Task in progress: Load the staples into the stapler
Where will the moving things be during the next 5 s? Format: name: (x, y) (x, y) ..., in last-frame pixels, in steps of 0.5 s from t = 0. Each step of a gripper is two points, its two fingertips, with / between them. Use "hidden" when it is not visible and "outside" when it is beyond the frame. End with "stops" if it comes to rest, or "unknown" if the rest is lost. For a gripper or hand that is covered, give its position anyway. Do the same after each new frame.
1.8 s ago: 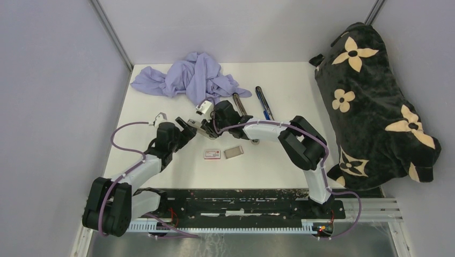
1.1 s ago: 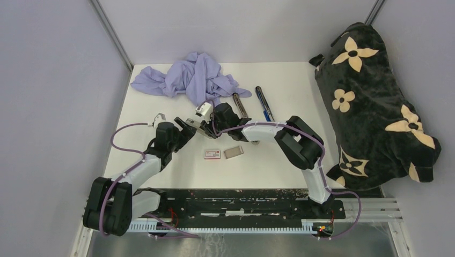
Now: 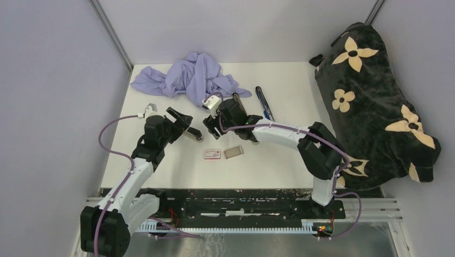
beige and black stapler: (246, 119) (246, 119) (246, 119) (246, 120) (244, 128) (243, 127) (241, 126) (238, 124) (233, 126) (230, 126) (230, 129)
robot's left gripper: (180, 129)/(190, 117) (195, 125)/(206, 115) (206, 125)/(217, 116) (214, 127)/(224, 118) (223, 129)/(232, 119) (231, 123)/(239, 113) (232, 116)/(239, 108) (227, 110)/(234, 107) (221, 110)/(226, 108) (216, 107)/(222, 107) (218, 110)/(225, 110)
robot's right gripper: (210, 130)/(219, 119) (243, 122)/(255, 116) (249, 128)/(258, 123) (252, 130)/(254, 129) (249, 139)/(251, 138) (246, 140)/(248, 139) (246, 138)/(248, 137) (240, 134)/(242, 133) (234, 134)/(237, 131) stops

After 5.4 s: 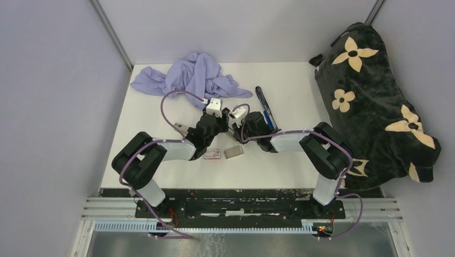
beige and black stapler: (231, 131) (230, 131) (230, 131) (230, 131) (230, 131) (229, 130) (228, 129) (227, 128) (225, 128) (221, 128) (207, 131)
robot's left gripper: (218, 115)/(228, 117) (215, 116)/(228, 118) (213, 117)/(228, 118) (215, 121)/(231, 125) (218, 122)/(234, 128) (207, 125)/(224, 127) (190, 130)/(206, 125) (195, 135)/(210, 129) (197, 133)/(211, 127) (197, 133)/(210, 126) (182, 131)/(196, 122)
robot's right gripper: (234, 135)/(236, 133) (231, 134)/(233, 132) (231, 134)/(232, 132) (231, 135)/(232, 134) (233, 133)/(234, 131) (233, 137)/(240, 130) (233, 132)/(239, 125) (233, 133)/(236, 129) (231, 133)/(234, 129) (228, 134)/(231, 130) (211, 136)/(213, 132)

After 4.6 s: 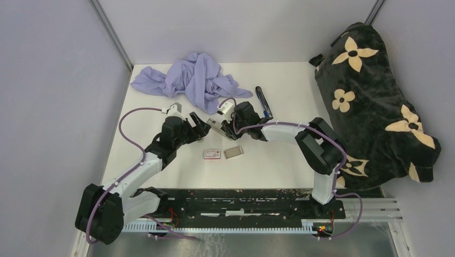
beige and black stapler: (220, 128) (203, 131) stops
blue stapler: (267, 112) (267, 112) (267, 112) (267, 112) (267, 112) (267, 112) (248, 124) (244, 126) (241, 126) stops
robot's left gripper: (195, 132)/(209, 125) (182, 131)/(195, 122) (186, 130)/(199, 121) (195, 124)/(208, 116) (203, 123)/(216, 115) (211, 121)/(224, 114) (217, 118)/(229, 110) (225, 117)/(235, 108) (228, 120)/(236, 110) (231, 116)/(239, 107) (231, 111)/(237, 105)
robot's right gripper: (227, 135)/(229, 131) (208, 135)/(211, 132) (216, 135)/(225, 126) (253, 120)/(268, 113) (268, 119)/(281, 116) (270, 122)/(272, 121) (254, 134)/(256, 133) (250, 135)/(251, 134) (245, 134)/(247, 133) stops

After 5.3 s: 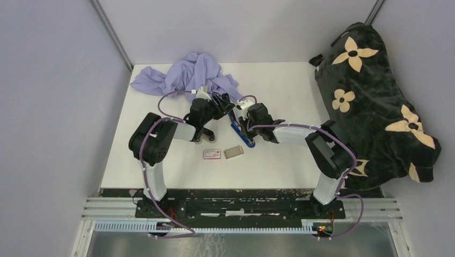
robot's left gripper: (229, 108)/(235, 105) (222, 106)/(227, 105) (218, 104)/(224, 103) (221, 110)/(230, 111) (221, 118)/(232, 121) (214, 116)/(229, 117) (198, 122)/(214, 119) (183, 136)/(198, 128) (183, 137)/(198, 129) (183, 138)/(198, 129) (176, 131)/(192, 122)
robot's right gripper: (241, 133)/(243, 132) (238, 135)/(243, 131) (240, 135)/(243, 133) (239, 134)/(241, 133) (237, 132)/(239, 130) (238, 134)/(242, 131) (240, 135)/(249, 128) (236, 129)/(243, 122) (237, 130)/(240, 127) (237, 130)/(240, 127) (244, 135)/(257, 127)

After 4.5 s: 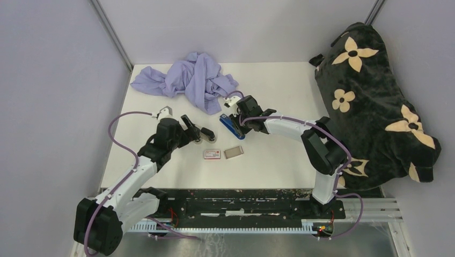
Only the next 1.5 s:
robot's left gripper: (183, 138)/(198, 130) (175, 130)/(191, 121) (146, 128)/(165, 121) (136, 134)/(155, 127)
robot's right gripper: (237, 130)/(241, 127) (245, 133)/(260, 125) (281, 121)/(304, 118) (292, 128)/(315, 126)

